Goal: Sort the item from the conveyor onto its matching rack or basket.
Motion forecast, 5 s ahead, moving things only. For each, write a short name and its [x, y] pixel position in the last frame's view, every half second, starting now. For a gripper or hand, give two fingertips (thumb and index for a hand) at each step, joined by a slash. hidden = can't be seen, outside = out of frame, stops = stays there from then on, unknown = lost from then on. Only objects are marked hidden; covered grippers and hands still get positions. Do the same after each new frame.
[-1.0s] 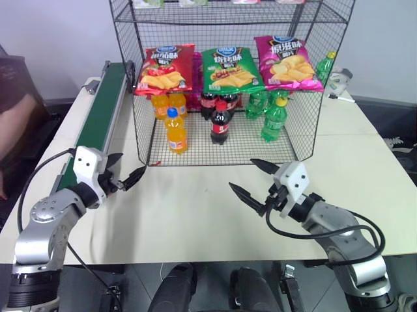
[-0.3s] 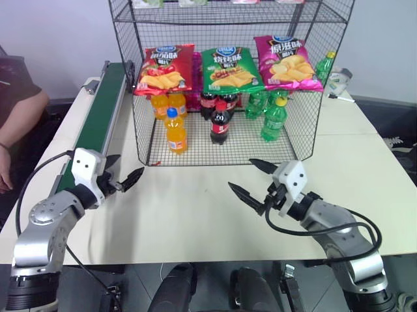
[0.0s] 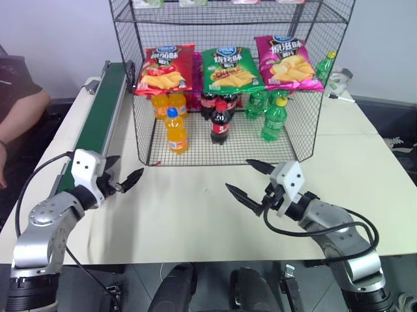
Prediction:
orange soda bottle with blue cap: [176, 133] [176, 133] [176, 133] [152, 125] [82, 82] [100, 62] [98, 70] [94, 77] [87, 90] [82, 104] [73, 121]
left gripper: [121, 156]/[144, 168] [119, 155]/[143, 167] [114, 155]/[138, 166] [109, 153]/[134, 163] [106, 152]/[132, 161] [94, 149]/[123, 156] [62, 146]/[98, 147] [36, 143]/[78, 140] [41, 147]/[84, 144] stops
human hand: [7, 187]/[1, 190] [63, 141]/[76, 133] [175, 117]/[186, 133] [142, 109]/[157, 119] [60, 64]/[86, 70] [86, 51]/[106, 52] outside outside outside outside outside

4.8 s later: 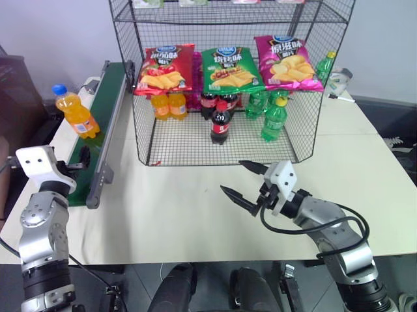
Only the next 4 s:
orange soda bottle with blue cap: [77, 114] [67, 131] [60, 148] [78, 133] [138, 129] [171, 132] [171, 135] [166, 139] [165, 140]
left gripper: [44, 148]/[87, 146] [42, 143]/[77, 139] [40, 142]/[71, 137] [58, 121]/[91, 118] [123, 119]/[151, 119] [161, 123]/[182, 123] [158, 121]/[183, 121] [150, 124]/[176, 126] [144, 133]/[168, 140]
right gripper: [220, 185]/[238, 161] [218, 184]/[237, 160] [218, 183]/[236, 159] [219, 182]/[237, 159] [222, 182]/[242, 159] [223, 179]/[244, 157] stops

